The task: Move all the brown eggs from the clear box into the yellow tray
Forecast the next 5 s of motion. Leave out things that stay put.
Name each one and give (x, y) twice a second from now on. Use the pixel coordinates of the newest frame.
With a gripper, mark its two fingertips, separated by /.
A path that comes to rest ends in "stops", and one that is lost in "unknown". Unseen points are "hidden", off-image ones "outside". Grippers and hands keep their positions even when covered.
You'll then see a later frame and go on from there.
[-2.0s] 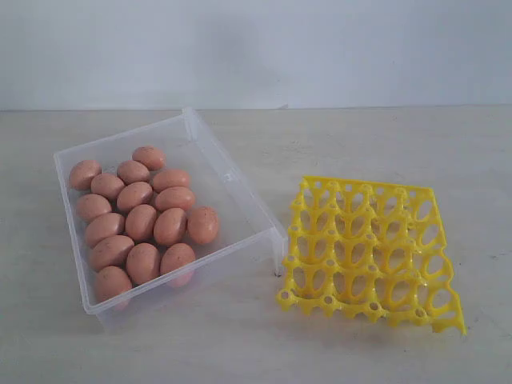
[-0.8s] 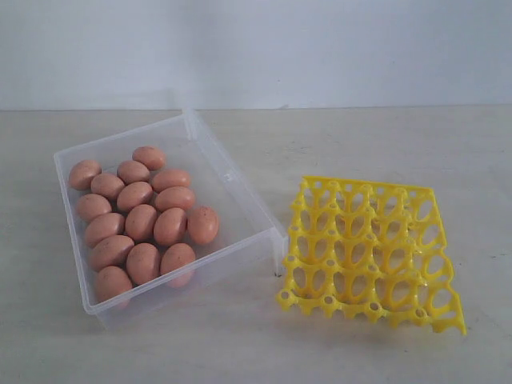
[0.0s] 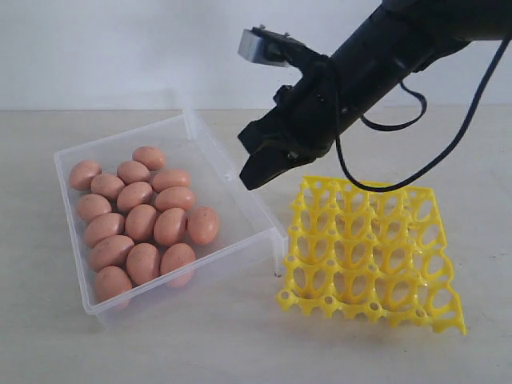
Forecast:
brown egg: (203, 225) (203, 225) (203, 225) (203, 225) (195, 226) (189, 226) (190, 223) (192, 217) (193, 212) (196, 196) (268, 160)
brown egg: (178, 265) (178, 265) (178, 265) (178, 265) (175, 262) (173, 259) stops
clear plastic box: (166, 218) (166, 218) (166, 218) (166, 218) (163, 215) (160, 213) stops
robot's right gripper: (248, 178)/(248, 178) (205, 183)/(240, 175) (185, 173)/(226, 183) (180, 196)/(219, 204) (194, 216)/(221, 219) (180, 221)/(204, 221) (179, 209)/(212, 210) (172, 217)/(206, 211) (178, 222)/(204, 216) (174, 196)/(201, 188) (259, 125)/(291, 117)

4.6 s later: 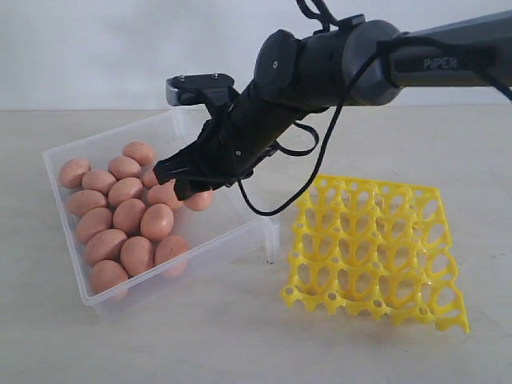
brown egg: (197, 193) (286, 152) (343, 130) (314, 162) (312, 173) (310, 183) (308, 193) (310, 194) stops
robot's right gripper: (179, 192)/(206, 184) (290, 110)/(324, 103) (335, 150)/(366, 152) (300, 165)/(325, 160) (300, 184)/(323, 173) (299, 198)/(320, 186) (297, 198)/(318, 186) (295, 195)/(318, 182) (295, 180)/(319, 168) (291, 119)/(318, 108) (232, 140)/(232, 140)

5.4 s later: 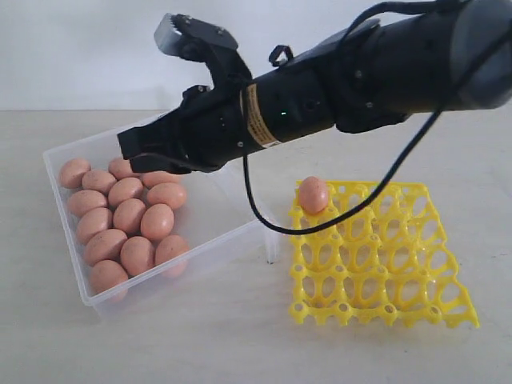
brown egg: (171, 256) (171, 256) (171, 256) (171, 256) (171, 256) (170, 255) (170, 254) hidden (202, 142) (340, 106) hidden
robot's right gripper: (136, 159)/(136, 159) (86, 198)/(86, 198) (87, 110)/(87, 110) (238, 195)/(238, 195) (149, 232)/(180, 216) (162, 256)/(195, 247) (155, 256)/(185, 250) (151, 233)/(182, 225) (133, 153)/(170, 144) (351, 103)/(389, 94) (464, 56)/(504, 61)

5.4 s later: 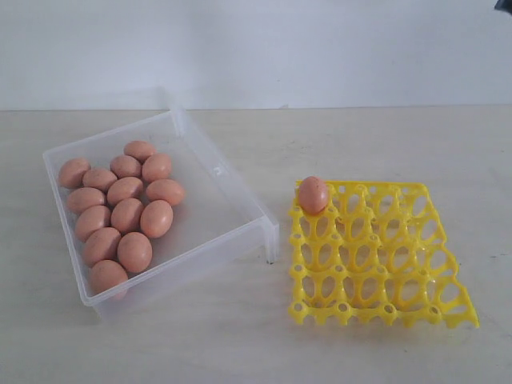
brown egg: hidden hidden hidden hidden hidden (380, 48) (347, 110) (340, 158) (342, 162) (341, 176) (343, 182)
robot's right gripper: outside outside outside outside outside (391, 70)/(407, 70) (336, 136)/(351, 123) (333, 174)/(349, 162) (336, 173)/(352, 161) (335, 187)/(351, 176) (337, 194)/(353, 182)

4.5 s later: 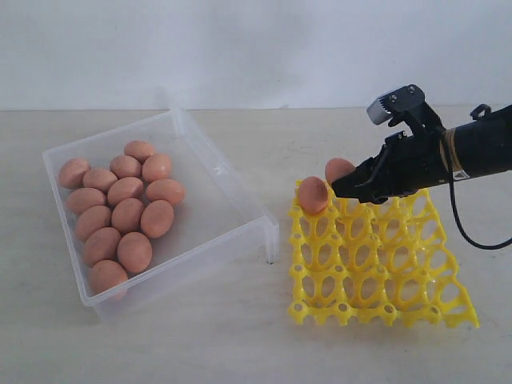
brown egg: (341, 176) (343, 182) (346, 192) (348, 196) stops
brown egg: (134, 252) (134, 252) (134, 252) (134, 252) (134, 252) (134, 252) (134, 252) (134, 252) (134, 252) (139, 250) (150, 209)
robot's right gripper: (335, 187)/(351, 176) (337, 194)/(353, 182) (340, 193)/(357, 181) (336, 190)/(359, 176) (340, 79)/(341, 79) outside (161, 158)/(162, 158) (126, 226)/(164, 211) (114, 241)/(152, 234) (120, 255)/(151, 250) (114, 233)/(146, 228)

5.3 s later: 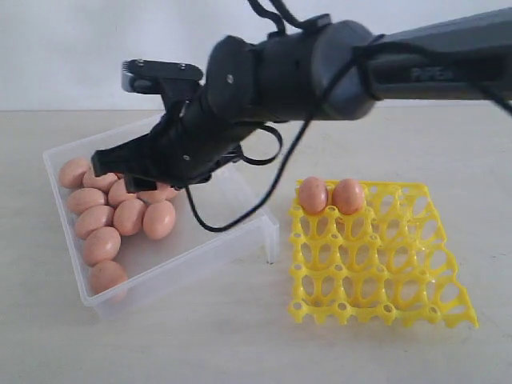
brown egg: (156, 185) (265, 141) (373, 97) (413, 114) (379, 180) (385, 178) (385, 178) (383, 195) (382, 199) stops
robot's right gripper: (131, 186)/(165, 181) (352, 122)/(392, 117) (483, 83)/outside (374, 131)/(391, 136) (365, 175)/(380, 176) (370, 177)/(386, 177) (370, 177)/(386, 177) (367, 175)/(387, 176) (371, 155)/(377, 157) (267, 136)/(267, 136) (171, 197)/(171, 197)

